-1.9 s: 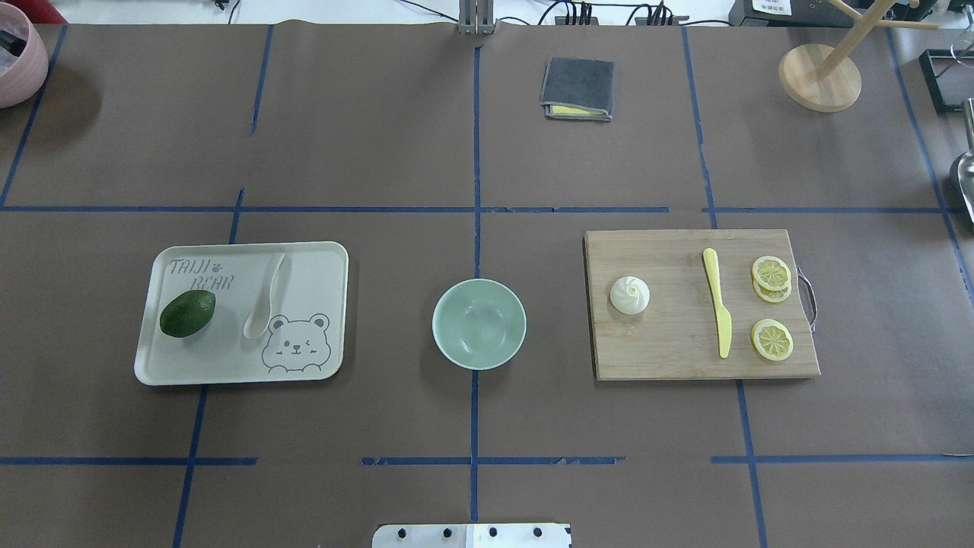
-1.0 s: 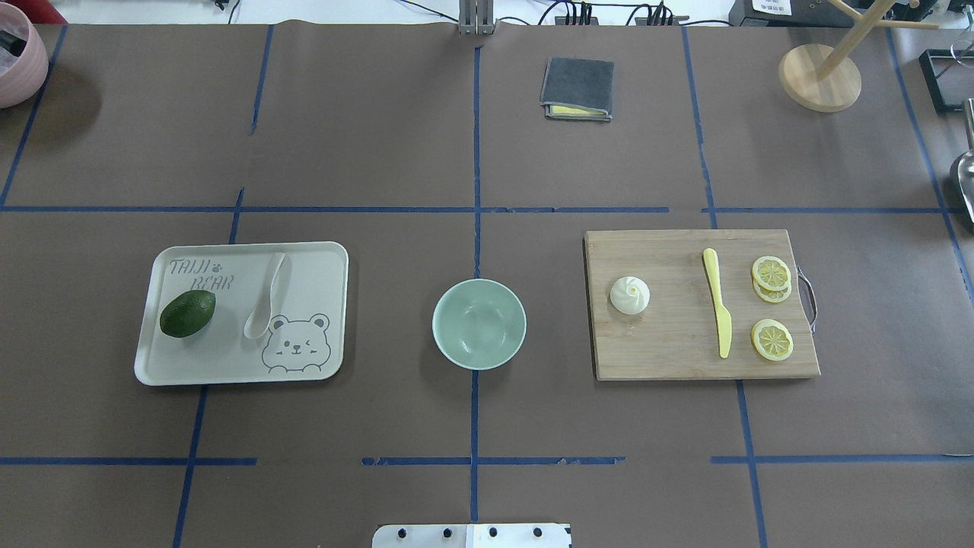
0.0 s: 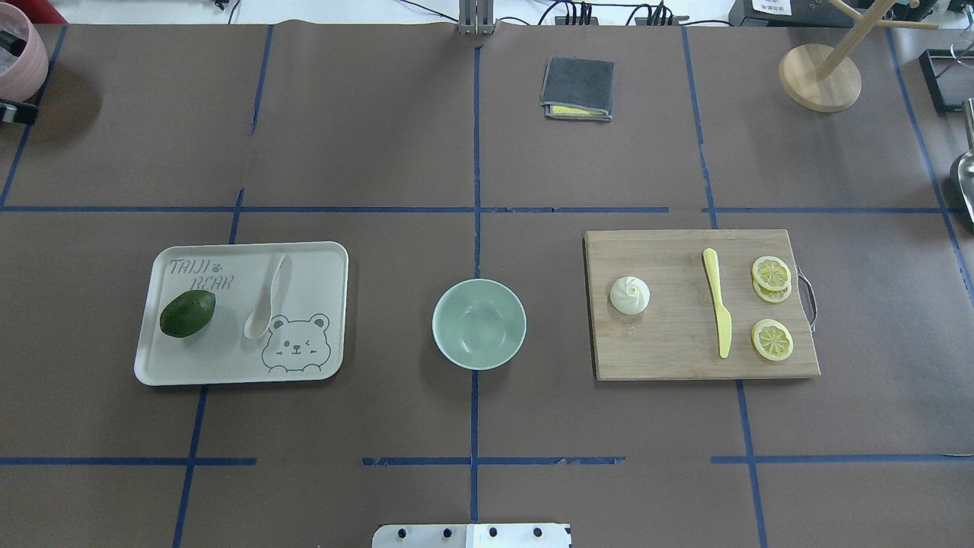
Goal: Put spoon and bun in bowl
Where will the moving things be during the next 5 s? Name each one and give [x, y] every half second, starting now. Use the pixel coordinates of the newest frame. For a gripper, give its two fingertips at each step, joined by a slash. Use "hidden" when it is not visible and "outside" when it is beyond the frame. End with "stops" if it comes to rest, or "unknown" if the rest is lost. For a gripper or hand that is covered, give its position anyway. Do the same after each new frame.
white ceramic spoon: [265, 300] [265, 300] [265, 300] [265, 300] [265, 300] [265, 300] [266, 300] [307, 287] [419, 283] [470, 309] [472, 311]
robot's left gripper: outside/[36, 118] [133, 175]/[184, 195] [216, 234]/[261, 236] [248, 261]/[291, 264] [254, 275]/[296, 279] [262, 277]/[286, 278] [272, 276]/[282, 276] [307, 262]/[317, 260] [405, 264]/[415, 259] [458, 285]/[470, 279] [426, 288]/[467, 278]

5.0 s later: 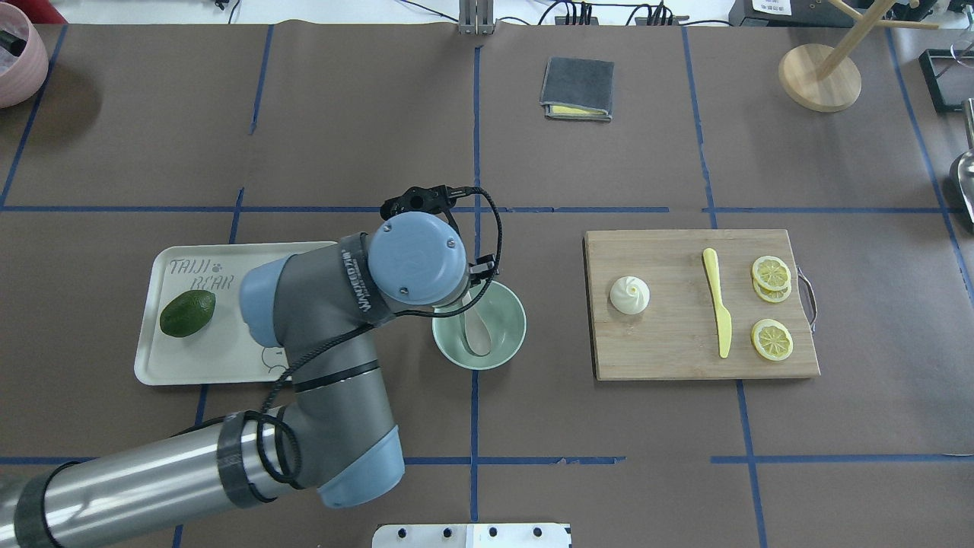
white steamed bun: [630, 295] [630, 295] [630, 295] [630, 295] [630, 295] [630, 295] [630, 295] [630, 295] [630, 295] [614, 297] [577, 301]
robot's left gripper: [430, 289]/[469, 279] [315, 204]/[377, 217] [71, 94]/[130, 125] outside outside outside stops
robot's right gripper: outside outside outside outside outside [845, 185]/[897, 164] [685, 229]/[743, 210] [616, 268]/[664, 254] [608, 293]/[649, 279] [626, 297]/[640, 293] [567, 300]/[575, 298]

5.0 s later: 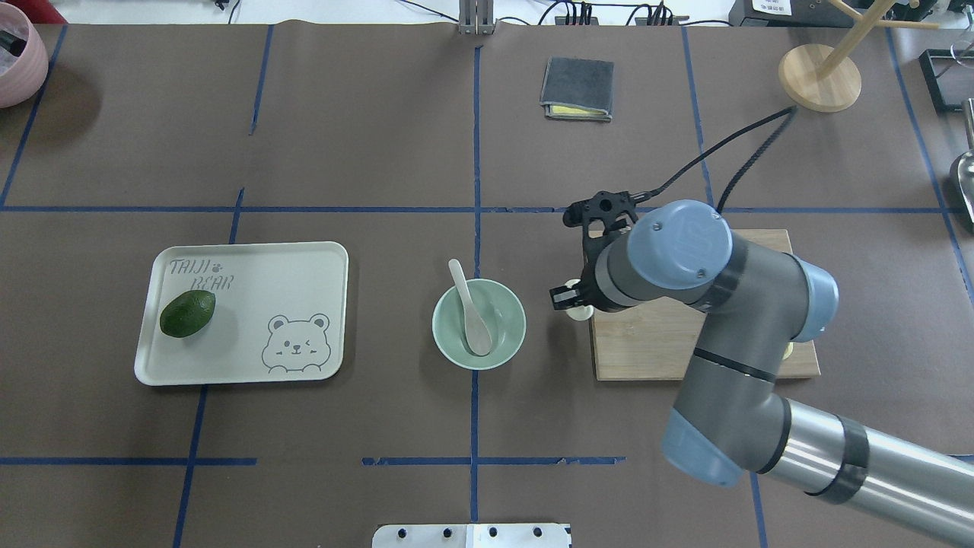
white steamed bun: [580, 300] [540, 314] [499, 327] [469, 338] stops
robot's right gripper: [575, 299]/[583, 297] [489, 323]/[495, 321] [457, 330]/[494, 322] [462, 303]/[523, 291] [585, 209]/[644, 190] [825, 144]/[879, 118] outside outside outside outside outside

